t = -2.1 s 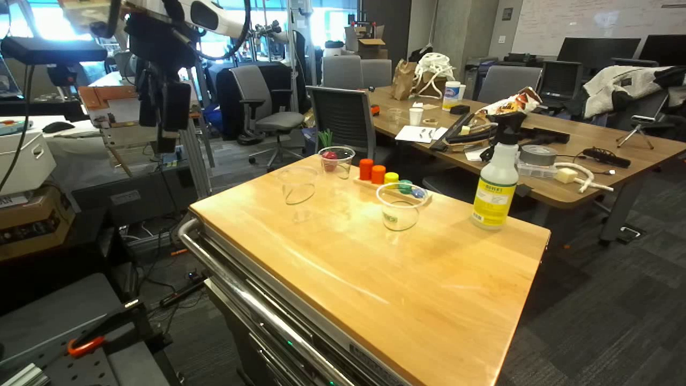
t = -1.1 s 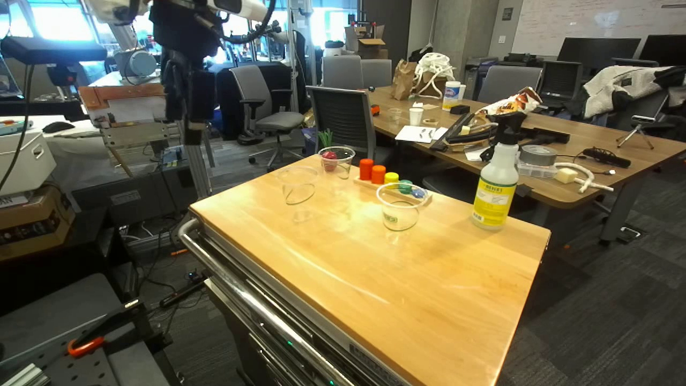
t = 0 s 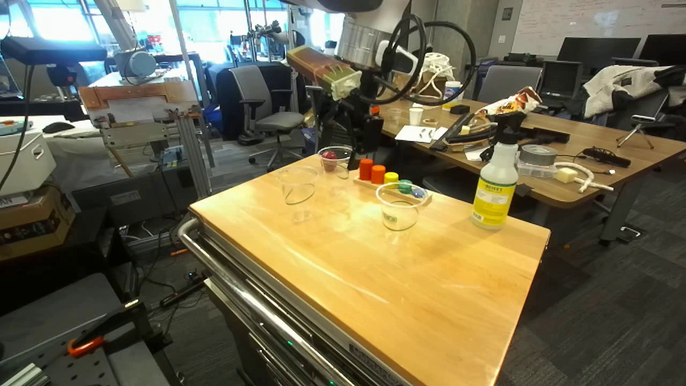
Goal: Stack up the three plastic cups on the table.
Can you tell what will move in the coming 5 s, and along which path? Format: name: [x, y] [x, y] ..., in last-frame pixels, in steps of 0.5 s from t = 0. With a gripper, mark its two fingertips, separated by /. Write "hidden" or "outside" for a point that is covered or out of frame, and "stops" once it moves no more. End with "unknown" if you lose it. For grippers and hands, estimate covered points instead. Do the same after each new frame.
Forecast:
clear plastic cup: [299, 196] [299, 196] [299, 196] [299, 196] [299, 196] [303, 177] [335, 130] [364, 134] [390, 154] [402, 165] [403, 176]
gripper: [352, 170]/[325, 148] [345, 186]/[319, 166] [330, 197]/[303, 179] [324, 199]/[303, 187] [312, 201]/[307, 198] [313, 188]/[312, 187] [344, 131]/[343, 130] [376, 137]/[375, 136] [396, 166]/[395, 164] [414, 172]/[413, 171] [410, 187]/[409, 185]

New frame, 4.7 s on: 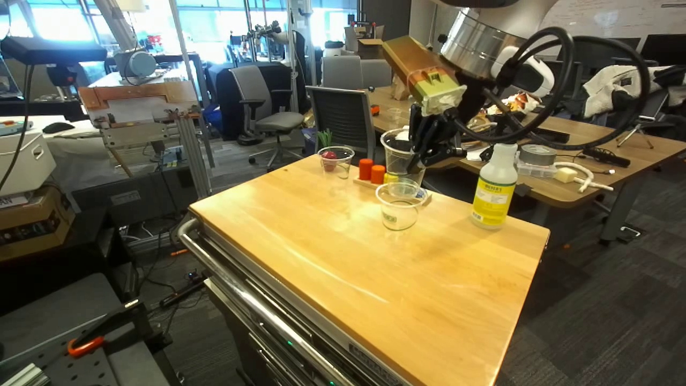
clear plastic cup: [404, 168] [402, 179] [399, 206] [399, 210] [400, 209] [402, 208] [404, 207] [398, 191] [390, 169] [373, 118] [366, 113]
clear plastic cup with green logo: [399, 213] [399, 213] [399, 213] [399, 213] [400, 213] [402, 212] [404, 210] [398, 194] [390, 172] [374, 122] [366, 116]
gripper: [412, 177]/[411, 175] [410, 192]/[409, 190] [425, 197]/[412, 177] [436, 199]/[413, 166] [434, 217]/[413, 185] [431, 227]/[411, 197] [424, 230]/[415, 216] [421, 216]/[420, 214] [406, 183]/[405, 181] [388, 116]/[387, 115] [380, 112]/[379, 111]

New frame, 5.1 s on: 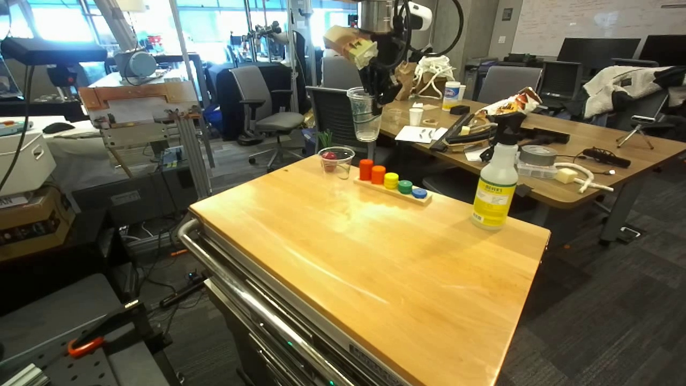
clear plastic cup: [366, 113] [356, 117] [346, 121] [340, 115] [335, 121] [333, 130] [334, 132] [336, 135] [337, 147] [340, 166] [342, 167]
clear plastic cup with green logo: [366, 116] [356, 120] [347, 124] [341, 117] [335, 124] [334, 133] [335, 136] [336, 138] [338, 150] [340, 168] [342, 169]
gripper: [378, 115]/[377, 114] [362, 129]/[361, 128] [355, 125]/[354, 124] [355, 112]/[353, 111] [348, 121]/[347, 120] [346, 129]/[344, 129] [348, 130]/[347, 130] [349, 134]/[347, 133] [350, 140]/[348, 139] [355, 143]/[339, 134] [351, 134]/[327, 121]

